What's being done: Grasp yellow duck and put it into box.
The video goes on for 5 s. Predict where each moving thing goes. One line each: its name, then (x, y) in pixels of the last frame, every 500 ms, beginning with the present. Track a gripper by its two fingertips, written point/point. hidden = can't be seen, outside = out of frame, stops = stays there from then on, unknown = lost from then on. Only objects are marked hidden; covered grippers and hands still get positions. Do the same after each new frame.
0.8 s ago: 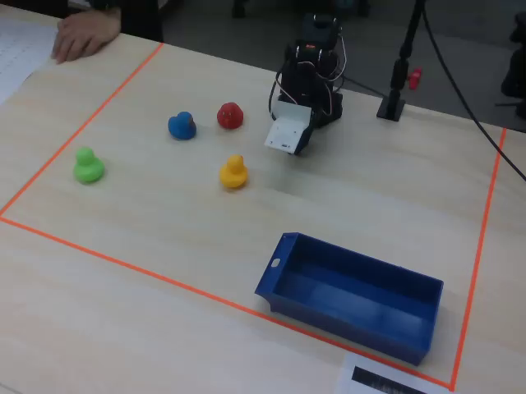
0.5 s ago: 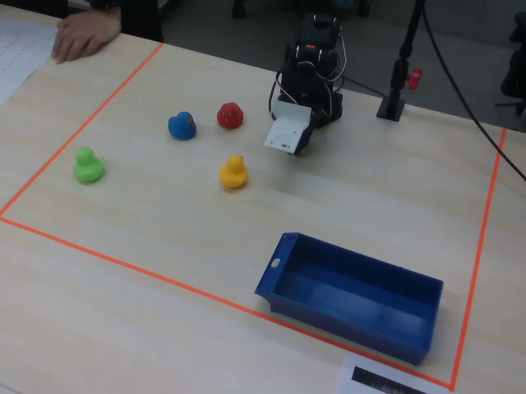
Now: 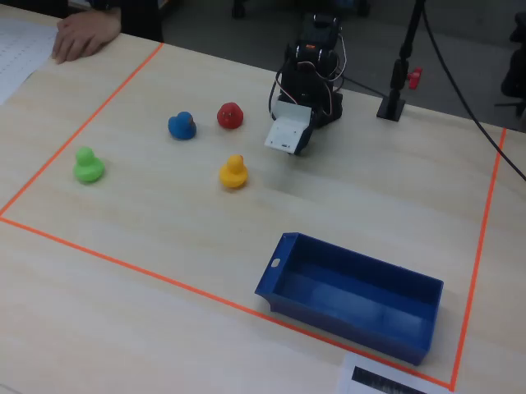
yellow rubber duck: (233, 172) (233, 172) (233, 172) (233, 172) (233, 172) (233, 172) (233, 172) (233, 172) (228, 169) (253, 169) (300, 174)
gripper: (292, 155)/(292, 155) (292, 155)/(292, 155) (292, 155)/(292, 155) (292, 156)/(292, 156) (290, 156)/(290, 156) (262, 141)/(274, 144) (230, 156)/(248, 167) (221, 159)/(239, 175) (223, 162)/(230, 168) (221, 155)/(224, 158) (299, 146)/(303, 147)

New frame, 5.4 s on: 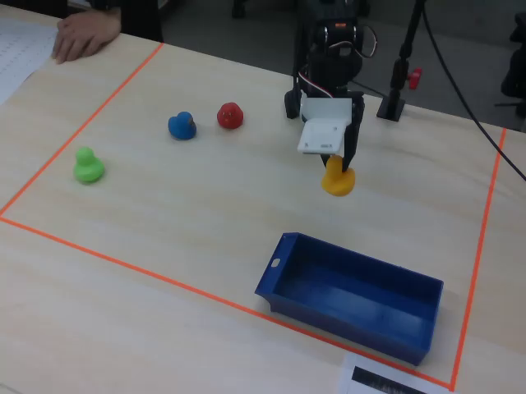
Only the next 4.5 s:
yellow rubber duck: (338, 177) (343, 261) (338, 290) (347, 285) (344, 291) stops
gripper: (331, 174)/(336, 174) (336, 256)/(342, 256) (332, 286)/(337, 286) (329, 282)/(348, 285) (304, 225)/(304, 225) (282, 154)/(282, 154) (293, 156)/(293, 156) stops

